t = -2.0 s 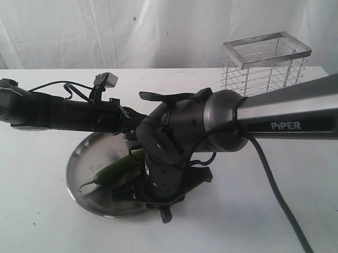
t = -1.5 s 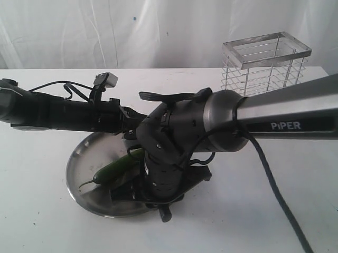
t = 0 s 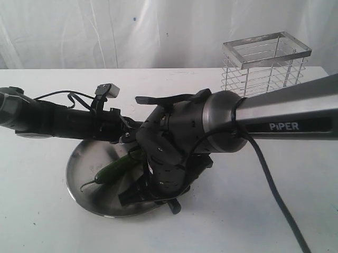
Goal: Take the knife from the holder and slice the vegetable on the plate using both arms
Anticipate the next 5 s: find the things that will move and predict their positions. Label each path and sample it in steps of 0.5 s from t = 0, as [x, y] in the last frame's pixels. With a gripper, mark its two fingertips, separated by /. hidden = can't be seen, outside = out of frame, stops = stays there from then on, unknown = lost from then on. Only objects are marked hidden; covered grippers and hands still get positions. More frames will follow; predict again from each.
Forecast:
black-handled knife: [157, 172] [160, 177] [163, 182] [168, 192] [170, 196] [170, 196] [168, 194] [166, 192] [164, 190] [162, 186] [164, 185]
green cucumber: [120, 167] [120, 170] [119, 173] [119, 175] [119, 176] [119, 176] [119, 175] [117, 172] [117, 170] [117, 170] [121, 173]
robot's left gripper: [153, 133]/[154, 133] [148, 146]/[149, 145] [148, 147]/[149, 147] [149, 146]/[150, 146] [153, 130]/[154, 130] [159, 151]/[160, 150] [168, 161]/[169, 161] [161, 127]/[163, 127] [147, 146]/[148, 146] [144, 144]/[145, 144] [144, 151]/[145, 151]
robot's right gripper: [162, 200]/[171, 196] [163, 200]/[171, 196] [178, 217]/[186, 212] [184, 232]/[192, 226] [186, 231]/[194, 225] [183, 229]/[191, 223] [184, 231]/[192, 225] [175, 225]/[184, 220] [171, 222]/[180, 218] [168, 215]/[176, 211] [171, 220]/[180, 216]

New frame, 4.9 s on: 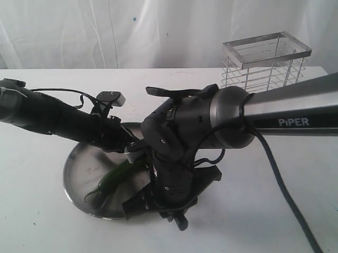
black-handled knife: [164, 183] [167, 191] [172, 206] [169, 194] [166, 188] [163, 183] [162, 186] [160, 186] [159, 185] stops
robot's left gripper: [143, 150]/[144, 150] [145, 153]/[146, 153] [145, 152]/[146, 152] [128, 98]/[129, 98] [112, 106]/[113, 106] [113, 108]/[114, 108] [113, 108]/[114, 108] [112, 108]/[114, 108] [112, 108]/[114, 108] [112, 108]/[114, 108] [137, 112]/[138, 111]
robot's right gripper: [170, 218]/[179, 214] [174, 227]/[184, 223] [183, 247]/[192, 242] [175, 230]/[185, 225] [179, 213]/[188, 209] [165, 216]/[174, 212] [162, 217]/[172, 214] [162, 220]/[171, 217] [156, 211]/[165, 208] [159, 215]/[167, 212] [159, 215]/[168, 212]

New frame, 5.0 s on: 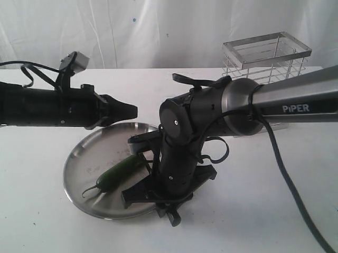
black-handled knife: [157, 184] [159, 185] [159, 184] [158, 183] [158, 183] [161, 186] [163, 190] [162, 189] [159, 186] [163, 187] [162, 185]
robot's left gripper: [137, 112]/[138, 111] [145, 134]/[146, 133] [145, 139]/[146, 139] [142, 139]/[143, 139] [144, 152]/[145, 151] [144, 152]/[145, 152] [143, 152]/[144, 152] [143, 134]/[144, 134] [141, 152]/[142, 152] [146, 158]/[147, 158] [139, 140]/[140, 140]
robot's right gripper: [159, 215]/[168, 212] [159, 215]/[168, 212] [160, 216]/[169, 212] [160, 215]/[169, 212] [160, 215]/[169, 212] [163, 218]/[171, 215] [169, 229]/[178, 225] [163, 222]/[172, 219] [162, 221]/[171, 217] [165, 221]/[174, 218] [162, 217]/[171, 214]

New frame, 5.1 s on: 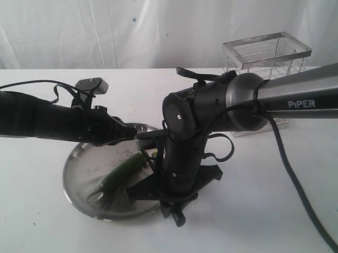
black-handled knife: [162, 184] [158, 184] [158, 184] [159, 184] [162, 188] [164, 195] [158, 188] [156, 184] [156, 183] [156, 180] [156, 179]
robot's left gripper: [139, 134]/[140, 134] [145, 145]/[146, 145] [147, 157]/[148, 157] [151, 161]/[152, 160] [144, 167]/[145, 167] [143, 169]/[144, 169] [134, 175]/[135, 176] [135, 172]/[136, 173] [123, 152]/[133, 166] [116, 173]/[124, 186] [113, 166]/[120, 181]
robot's right gripper: [162, 217]/[171, 214] [160, 216]/[169, 213] [160, 217]/[169, 214] [160, 217]/[169, 214] [164, 224]/[173, 221] [168, 234]/[177, 231] [159, 222]/[168, 219] [157, 216]/[166, 214] [157, 215]/[166, 212] [155, 213]/[164, 210] [154, 211]/[163, 209]

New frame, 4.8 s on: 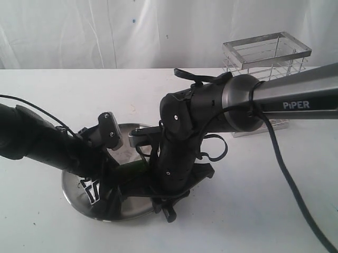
black-handled knife: [155, 180] [156, 179] [154, 179] [144, 183] [144, 188] [144, 193] [142, 187] [142, 187] [140, 183] [142, 179] [145, 180]
green cucumber: [121, 173] [120, 170] [119, 168] [120, 172] [120, 172] [120, 172] [119, 169] [120, 171] [123, 167] [124, 164] [124, 164]
round steel plate: [123, 172] [123, 172] [123, 172] [123, 172] [123, 172] [123, 172] [123, 172] [123, 172] [126, 169] [128, 167] [128, 167]
robot's left gripper: [115, 169]/[121, 183] [110, 160]/[121, 181] [103, 126]/[120, 150] [90, 113]/[116, 125] [101, 119]/[103, 119] [96, 142]/[98, 142] stops
robot's right gripper: [155, 211]/[163, 209] [154, 211]/[163, 209] [152, 207]/[161, 206] [130, 209]/[139, 209] [136, 218]/[146, 219] [134, 224]/[144, 225] [132, 216]/[142, 217] [133, 217]/[143, 217] [129, 216]/[139, 217] [128, 209]/[137, 211] [125, 210]/[135, 213]

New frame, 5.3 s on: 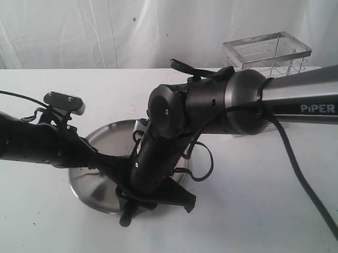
black-handled knife: [145, 182] [143, 184] [141, 187] [140, 184] [139, 183] [139, 188] [139, 193] stops
robot's left gripper: [95, 153]/[97, 153] [89, 150]/[91, 151] [89, 150]/[91, 150] [89, 150]/[91, 150] [89, 150]/[91, 150] [89, 150]/[91, 150] [103, 145]/[105, 145] [93, 135]/[94, 134] [119, 127]/[120, 126] [144, 132]/[144, 131] [157, 146]/[158, 145]
robot's right gripper: [121, 210]/[131, 215] [108, 212]/[118, 216] [116, 213]/[125, 218] [115, 208]/[124, 213] [115, 209]/[124, 214] [117, 215]/[126, 220] [117, 222]/[126, 227] [111, 222]/[120, 226] stops

